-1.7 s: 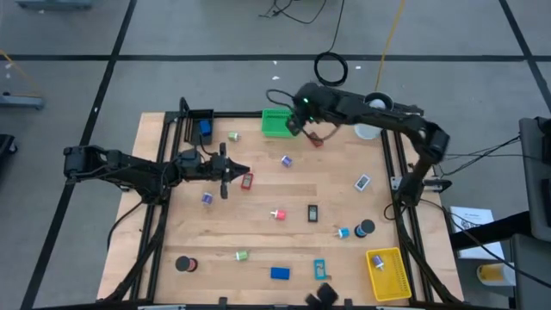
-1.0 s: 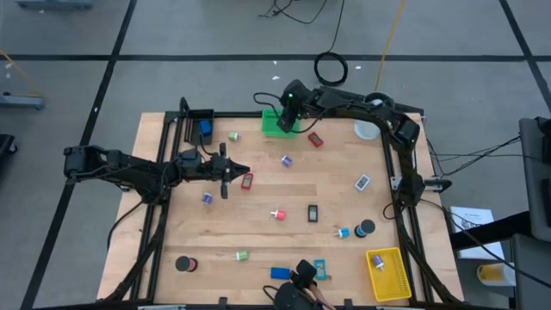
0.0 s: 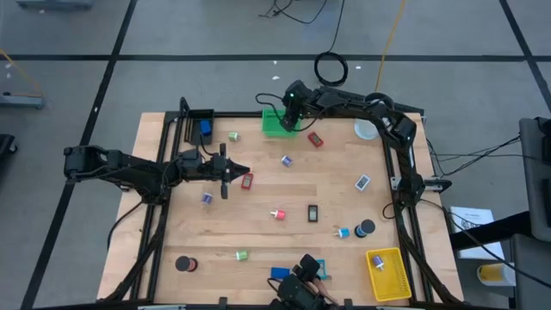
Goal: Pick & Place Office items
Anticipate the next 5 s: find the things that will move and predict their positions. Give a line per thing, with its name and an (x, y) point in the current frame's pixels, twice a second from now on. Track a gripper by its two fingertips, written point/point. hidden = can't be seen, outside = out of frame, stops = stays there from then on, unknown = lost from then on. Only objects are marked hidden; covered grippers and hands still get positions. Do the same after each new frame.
robot's left gripper: (250, 169)/(250, 171) (250, 169)/(250, 171) (250, 169)/(250, 171) (250, 170)/(250, 172) (249, 166)/(250, 168) (250, 167)/(250, 169) (265, 170)/(265, 172) (271, 177)/(272, 183) (272, 189)/(271, 203) (279, 196)/(277, 211) (283, 202)/(282, 218)
robot's right gripper: (285, 115)/(291, 108) (282, 112)/(290, 103) (281, 107)/(291, 97) (277, 107)/(283, 99) (295, 130)/(296, 129) (316, 145)/(316, 145) stops

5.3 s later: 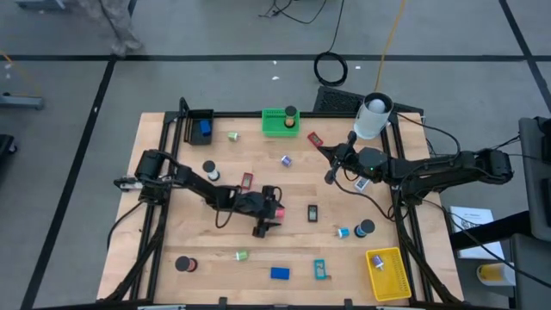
pink thread spool: (278, 214) (278, 211) (278, 212) (278, 211) (278, 211) (279, 207) (278, 189) (279, 187) (281, 191) stops
robot's left gripper: (285, 208)/(281, 224) (283, 207)/(282, 217) (282, 206)/(280, 220) (280, 205)/(279, 217) (279, 207)/(278, 216) (278, 200)/(278, 208) (279, 183)/(280, 191) (280, 181)/(282, 189) (284, 186)/(286, 194) stops
robot's right gripper: (318, 147)/(318, 147) (318, 147)/(318, 147) (318, 147)/(318, 147) (318, 147)/(318, 147) (318, 147)/(318, 147) (317, 148)/(317, 148) (301, 171)/(302, 168) (291, 183)/(295, 175) (287, 189)/(289, 181) (284, 193)/(286, 185) (282, 193)/(283, 189)

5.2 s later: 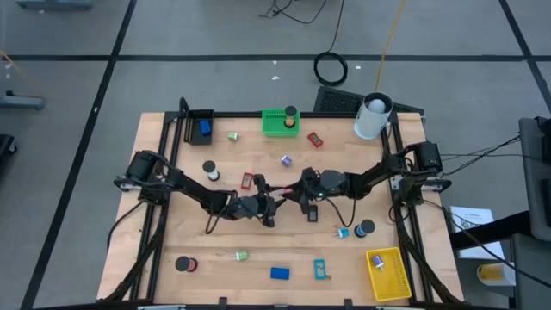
pink thread spool: (285, 191) (298, 188) (327, 214) (344, 230) hidden hidden hidden hidden hidden hidden hidden
robot's left gripper: (284, 187)/(286, 199) (274, 185)/(276, 197) (272, 186)/(272, 191) stops
robot's right gripper: (283, 195)/(284, 190) (294, 192)/(295, 187) (324, 211)/(326, 205) (359, 252)/(362, 246) (385, 263)/(390, 258) (391, 271)/(396, 266) (392, 269)/(398, 264) (391, 268)/(397, 263) (391, 269)/(399, 263) (393, 272)/(398, 268) (376, 263)/(376, 263)

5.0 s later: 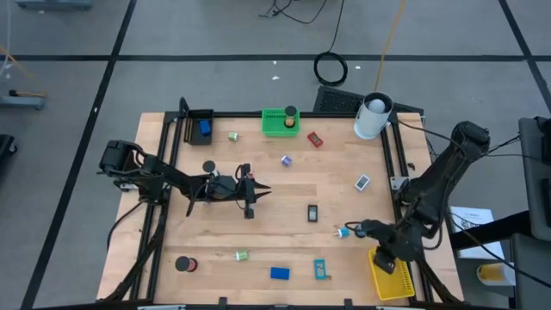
robot's left gripper: (271, 188)/(272, 191) (272, 186)/(272, 189) (267, 198)/(267, 201) (257, 197)/(258, 201) (254, 175)/(261, 187) (247, 173)/(259, 185) (243, 172)/(255, 182) (240, 178)/(249, 186) (243, 180)/(248, 186) (235, 163)/(241, 169) (205, 127)/(213, 131)
robot's right gripper: (376, 263)/(376, 263) (334, 203)/(334, 202) (319, 163)/(319, 162) (318, 157)/(319, 156) (317, 150)/(317, 150) (318, 135)/(318, 135) stops

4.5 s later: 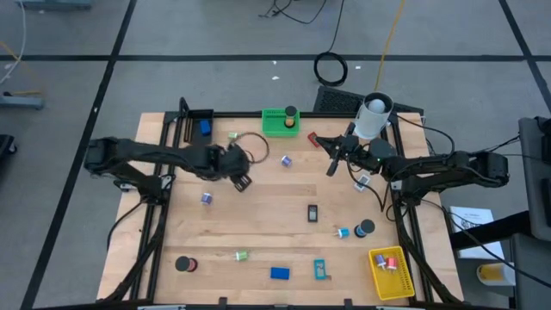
robot's left gripper: (235, 163)/(241, 169) (205, 127)/(213, 131) (196, 121)/(204, 123) (197, 124)/(205, 125) (198, 129)/(206, 130) (198, 131)/(206, 133) (196, 134)/(207, 137) (198, 129)/(202, 131) (227, 119)/(227, 119) (253, 142)/(253, 144) (247, 164)/(247, 165)

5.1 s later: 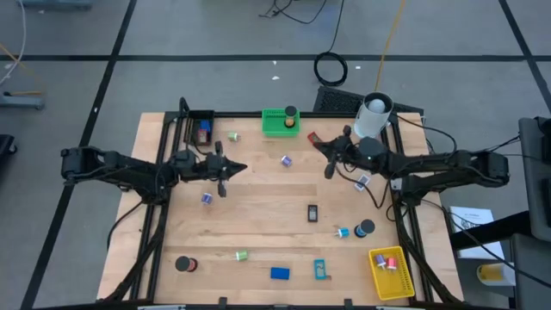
robot's right gripper: (313, 144)/(313, 144) (315, 155)/(315, 154) (319, 174)/(322, 166) (323, 193)/(323, 193) (319, 203)/(319, 203) (318, 218)/(318, 214) (318, 230)/(319, 219) (341, 244)/(342, 230) (344, 240)/(345, 225) (344, 234)/(344, 226) (341, 246)/(341, 237)

